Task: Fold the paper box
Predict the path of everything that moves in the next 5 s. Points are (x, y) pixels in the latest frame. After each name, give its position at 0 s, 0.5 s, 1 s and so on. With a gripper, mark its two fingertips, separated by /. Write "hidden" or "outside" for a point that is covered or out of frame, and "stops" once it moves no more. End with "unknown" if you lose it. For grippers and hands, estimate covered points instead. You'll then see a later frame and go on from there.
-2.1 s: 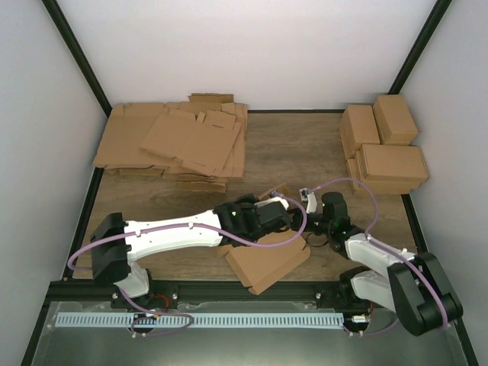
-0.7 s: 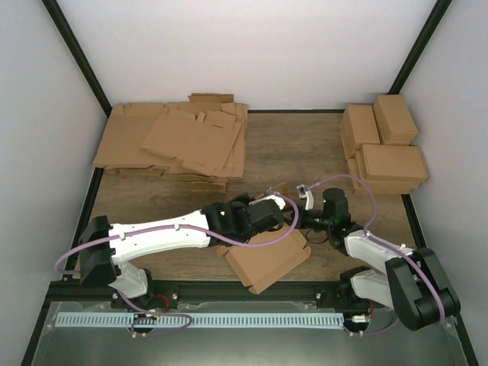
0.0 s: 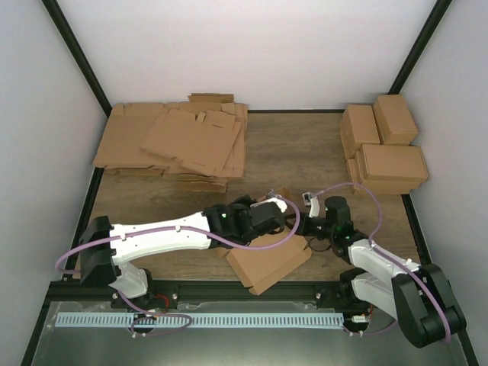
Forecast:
robot's left gripper: (254, 202)/(254, 203) (257, 210)/(257, 211) (258, 210)/(258, 210) (257, 209)/(258, 210) (256, 210)/(257, 210) (257, 210)/(257, 210) (255, 210)/(256, 210) (257, 212)/(257, 213) (260, 216)/(261, 216) stops
robot's right gripper: (282, 219)/(282, 219) (286, 214)/(288, 214) (284, 193)/(287, 193) (290, 190)/(294, 190) (286, 189)/(292, 191) (285, 189)/(292, 192) (285, 193)/(289, 195) (283, 207)/(288, 208) (283, 212)/(288, 213) (284, 212)/(290, 213) (285, 211)/(291, 209)

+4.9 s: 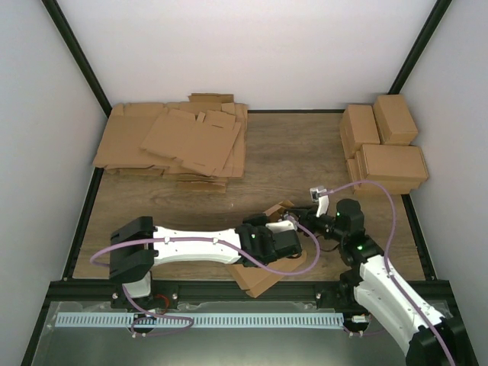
brown cardboard box blank: (266, 249) (266, 249) (272, 247) (271, 247) (270, 246) (270, 246) (270, 246) (270, 246) (271, 246) (276, 250) (281, 256)
robot's left gripper: (261, 215)/(261, 215) (262, 215)/(262, 216) (265, 215)/(269, 227) (245, 179)/(263, 193) (253, 200)/(264, 207) (263, 206)/(267, 209) (263, 206)/(267, 209) (262, 206)/(267, 208) (263, 204)/(267, 207) (265, 208)/(269, 211) (269, 216)/(273, 219)
robot's right gripper: (285, 211)/(291, 208) (284, 209)/(287, 207) (283, 208)/(283, 207) (281, 206)/(282, 206) (277, 208)/(278, 207) (277, 208)/(279, 207) (284, 204)/(291, 201) (281, 201)/(287, 199) (284, 202)/(284, 202) (283, 206)/(283, 206) (281, 214)/(282, 214)

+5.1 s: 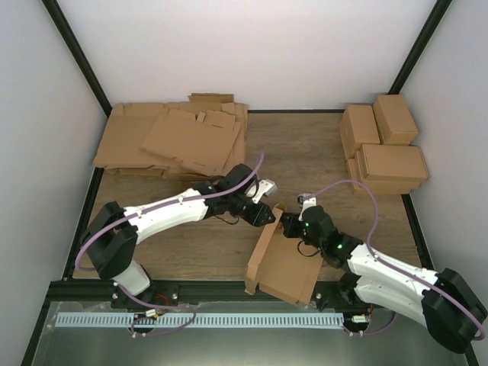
robot's right gripper: (280, 216)/(282, 216) (278, 222)/(284, 222) (286, 217)/(294, 217) (297, 198)/(307, 200) (281, 198)/(286, 201) (280, 202)/(284, 204) (282, 202)/(286, 204) (282, 206)/(287, 208) (278, 208)/(282, 210) (279, 216)/(283, 218) (283, 224)/(288, 225)

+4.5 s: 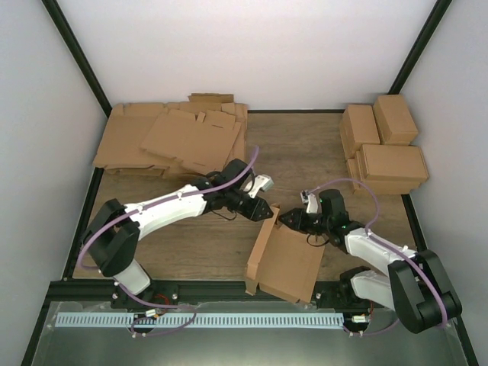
brown cardboard box blank: (283, 256) (282, 257) (282, 257) (282, 257) (281, 258) (279, 256) (278, 255) (278, 255) (277, 253) (273, 251) (269, 250)
robot's right gripper: (279, 218)/(283, 220) (284, 222)/(289, 223) (292, 216)/(296, 217) (277, 206)/(279, 207) (279, 214)/(281, 214) (282, 211)/(290, 210) (284, 214)/(293, 213) (282, 217)/(291, 215) (275, 217)/(284, 213) (271, 214)/(279, 208) (273, 215)/(286, 206)

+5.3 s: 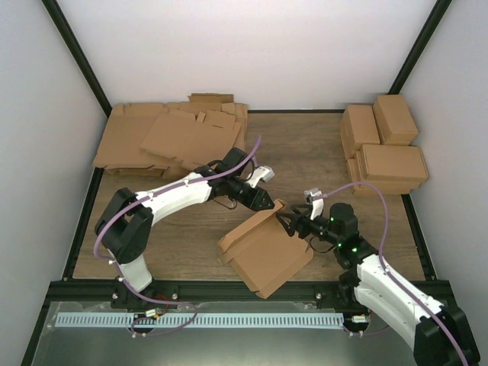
brown cardboard box blank: (266, 249) (266, 249) (265, 249) (266, 249) (266, 249) (271, 249) (262, 249) (252, 248) (244, 247) stops
robot's right gripper: (276, 215)/(291, 207) (289, 200)/(302, 199) (288, 205)/(295, 207) (283, 214)/(286, 213) (280, 213)/(287, 211) (275, 212)/(285, 206) (268, 217)/(276, 208) (268, 220)/(275, 212) (267, 223)/(274, 214) (268, 220)/(273, 214) (266, 217)/(271, 212)

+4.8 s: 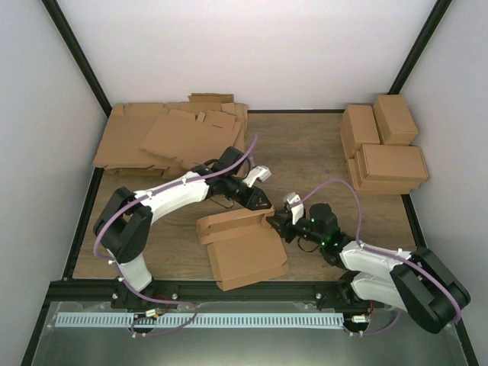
brown cardboard box blank: (243, 247) (242, 246) (250, 249) (254, 249) (256, 249) (258, 250) (259, 251) (258, 248) (261, 244) (259, 240) (257, 235)
robot's left gripper: (266, 203)/(270, 206) (266, 201)/(270, 204) (262, 203)/(270, 207) (255, 210)/(265, 215) (255, 211)/(264, 215) (256, 212)/(264, 215) (256, 211)/(264, 215) (248, 204)/(266, 213) (215, 194)/(237, 207) (208, 215)/(227, 221) (214, 215)/(221, 217)
robot's right gripper: (266, 218)/(272, 213) (266, 215)/(272, 211) (272, 212)/(273, 212) (271, 212)/(276, 210) (272, 208)/(278, 204) (269, 206)/(275, 203) (270, 202)/(271, 201) (274, 200)/(275, 199) (286, 198)/(287, 198) stops

